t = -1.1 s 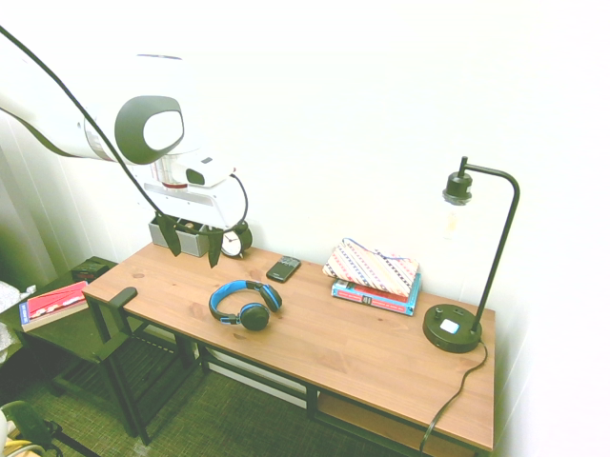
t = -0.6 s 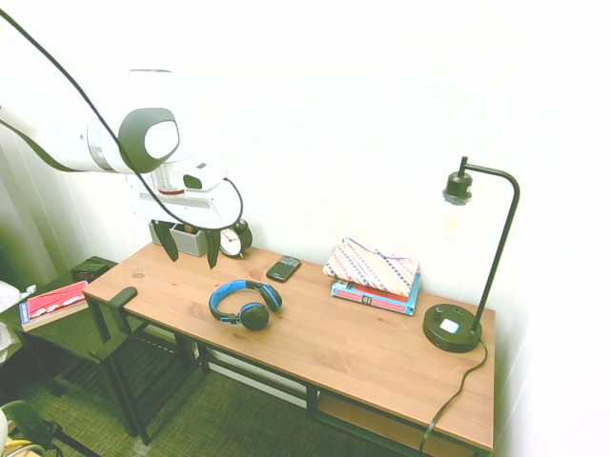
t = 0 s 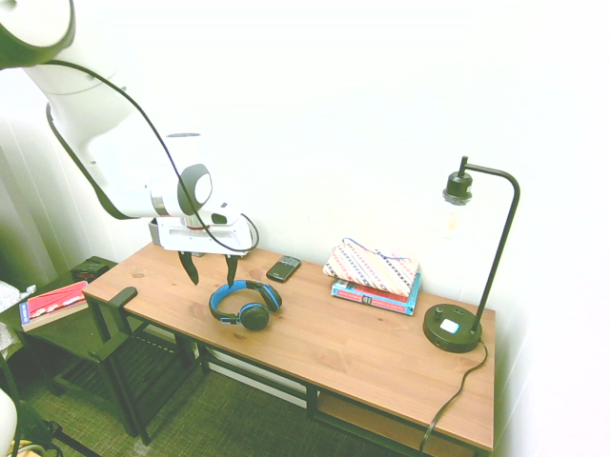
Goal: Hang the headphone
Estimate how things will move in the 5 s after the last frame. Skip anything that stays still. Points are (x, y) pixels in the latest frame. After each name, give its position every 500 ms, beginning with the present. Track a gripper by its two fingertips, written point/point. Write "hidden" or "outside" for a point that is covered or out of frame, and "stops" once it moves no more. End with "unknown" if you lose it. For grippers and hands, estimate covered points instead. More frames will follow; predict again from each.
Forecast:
blue and black headphones: (246, 305) (246, 305) (245, 304) (248, 292) (223, 280) (127, 275) (93, 319) (104, 340) (111, 353) (108, 363) (104, 373)
gripper: (230, 283)/(199, 280) (239, 288)/(209, 285) (234, 291)/(214, 289) (224, 290)/(220, 289) (191, 270)/(190, 269) (76, 265)/(74, 265) (61, 323)/(60, 323) (86, 340)/(85, 340) (83, 347)/(81, 347) (88, 349)/(85, 348) (96, 336)/(81, 334)

